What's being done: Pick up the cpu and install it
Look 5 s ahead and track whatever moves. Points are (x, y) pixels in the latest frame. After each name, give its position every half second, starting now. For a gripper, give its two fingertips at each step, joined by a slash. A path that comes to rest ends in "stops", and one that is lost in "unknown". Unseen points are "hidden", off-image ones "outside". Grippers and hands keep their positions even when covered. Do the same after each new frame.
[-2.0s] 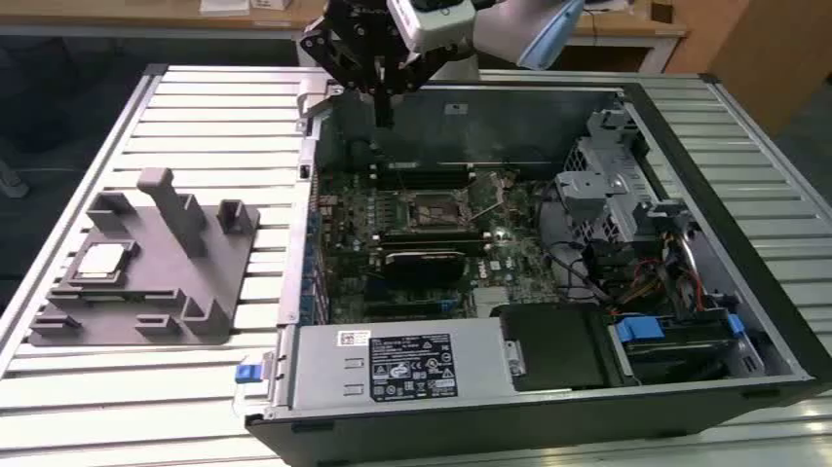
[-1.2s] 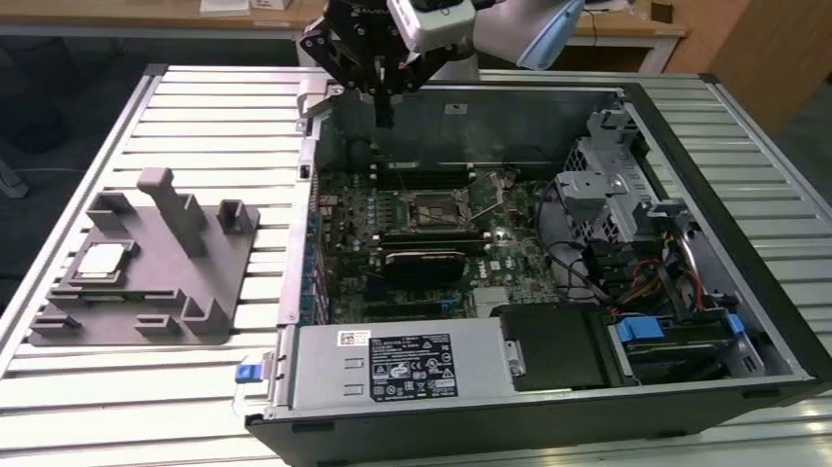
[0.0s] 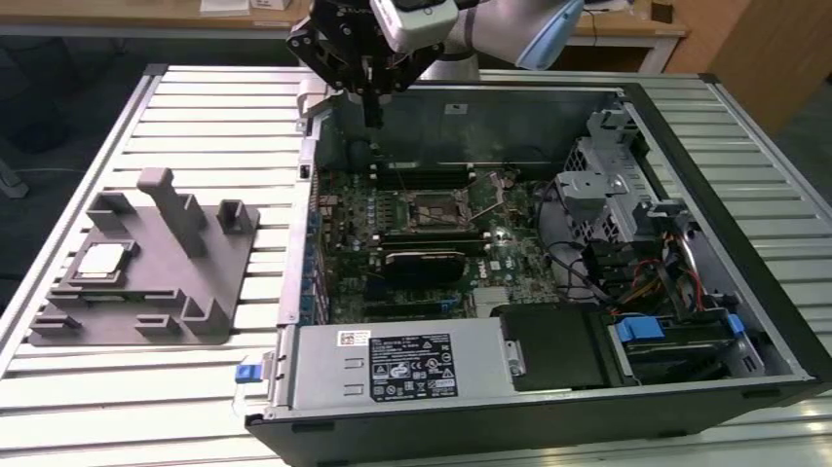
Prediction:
gripper: (374, 122)/(373, 122) (365, 122)/(365, 122) (356, 122)/(355, 122) (348, 122)/(347, 122) (341, 122)/(340, 122) (333, 122)/(332, 122) (324, 122)/(323, 122) (313, 122)/(312, 122) (301, 122)/(301, 122) (291, 122)/(290, 122) (277, 122)/(277, 122)

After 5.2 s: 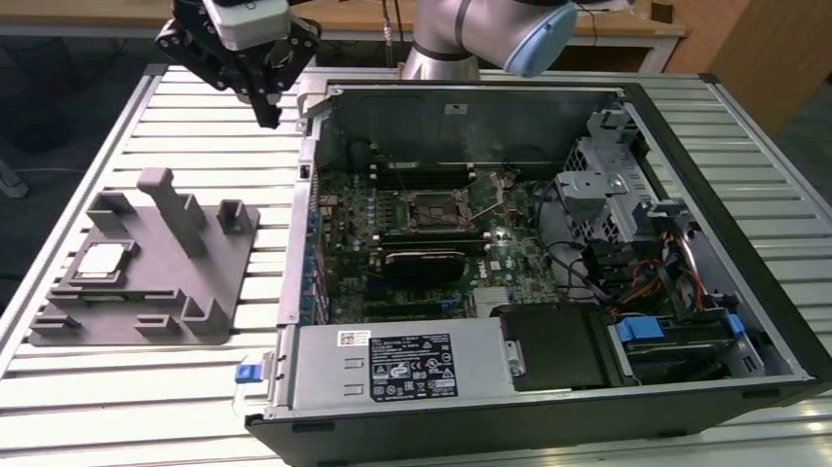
gripper: (271, 122)/(271, 122) (257, 122)/(257, 122) (244, 121)/(244, 121) (230, 121)/(230, 121) (219, 122)/(218, 122) (207, 122)/(207, 122) (194, 124)/(193, 124) (182, 126)/(182, 126) (172, 129)/(171, 129) (162, 131)/(161, 131) (153, 134)/(153, 134)

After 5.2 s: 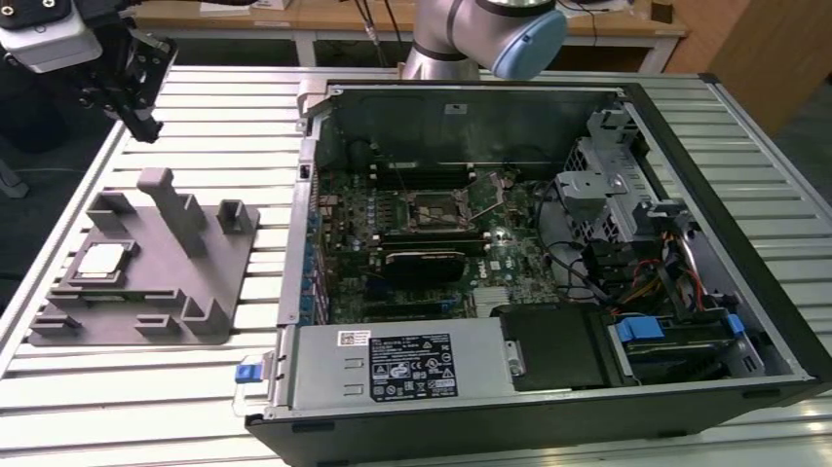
gripper: (151, 135)/(150, 135) (145, 138)/(144, 138) (138, 141)/(137, 141) (131, 144)/(131, 144) (124, 148)/(124, 148) (118, 152)/(118, 152) (112, 155)/(112, 155) (108, 157)/(108, 157) (106, 161)/(106, 161) (104, 165)/(104, 165) (102, 169)/(101, 169)

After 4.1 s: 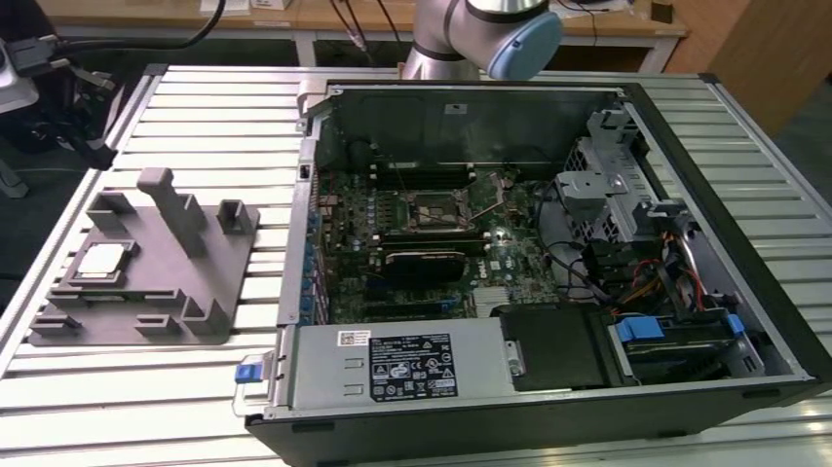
gripper: (106, 162)/(105, 162) (104, 166)/(103, 166) (101, 170)/(100, 170) (98, 174)/(98, 174) (96, 178)/(95, 178) (93, 181)/(93, 181) (92, 182)/(92, 182) stops

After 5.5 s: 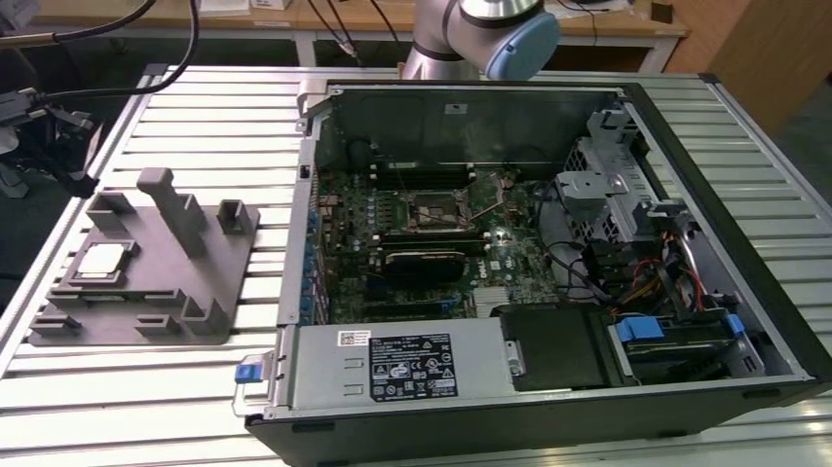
gripper: (89, 190)/(88, 190) (89, 193)/(89, 193) (91, 198)/(91, 198) (93, 203)/(92, 203) (93, 206)/(92, 206) (92, 208)/(91, 208) (91, 211)/(90, 211) (91, 214)/(91, 214) (93, 217)/(92, 217) (94, 220)/(94, 220) (96, 224)/(96, 224)

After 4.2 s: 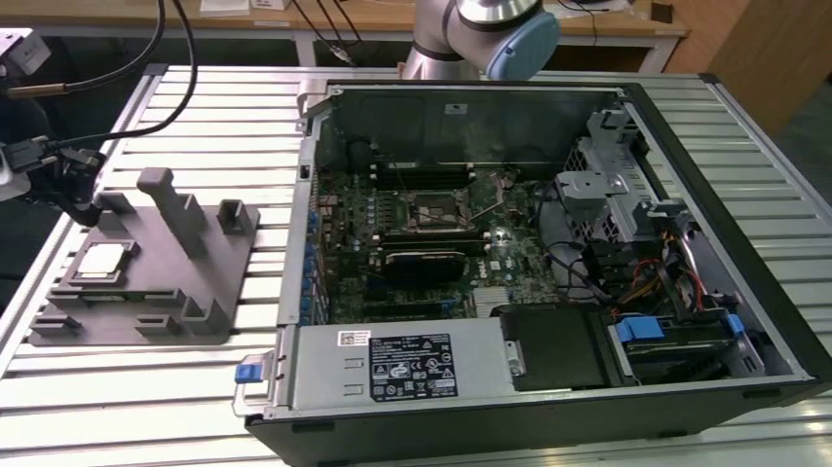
gripper: (93, 218)/(93, 218) (95, 221)/(94, 221) (97, 225)/(96, 225) (98, 228)/(97, 228) (100, 231)/(99, 231) (101, 234)/(100, 234) (101, 236)/(100, 236) (99, 239)/(99, 239) (98, 241)/(98, 241) stops

